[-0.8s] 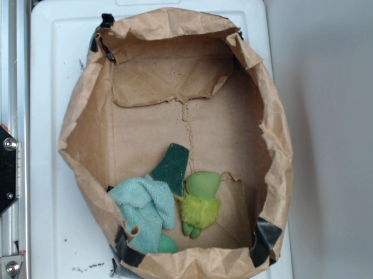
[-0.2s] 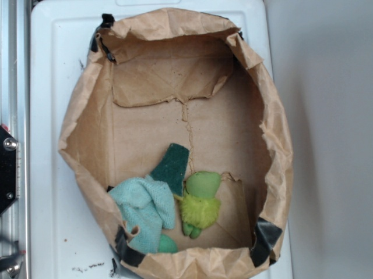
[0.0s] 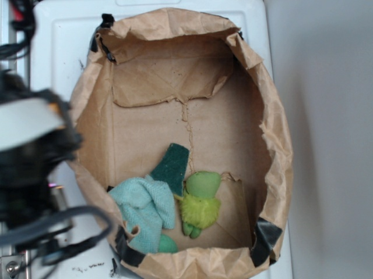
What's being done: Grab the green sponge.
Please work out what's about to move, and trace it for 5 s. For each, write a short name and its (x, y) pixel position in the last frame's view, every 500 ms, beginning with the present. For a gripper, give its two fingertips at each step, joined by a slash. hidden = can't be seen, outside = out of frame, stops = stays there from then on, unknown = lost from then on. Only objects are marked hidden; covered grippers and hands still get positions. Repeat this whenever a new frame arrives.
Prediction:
lime green plush toy: (200, 203) (200, 203) (200, 203) (200, 203) (200, 203) (201, 203) (202, 203) (202, 203) (202, 203) (206, 203) (208, 203)
black robot gripper: (57, 187)/(63, 234) (106, 145)/(125, 190) (145, 122)/(170, 159) (153, 139)/(178, 173) (145, 146)/(165, 181) (144, 154)/(162, 188) (144, 161)/(160, 195) (145, 167)/(159, 201) (153, 167)/(167, 201) (159, 174)/(173, 201) (153, 172)/(168, 199)

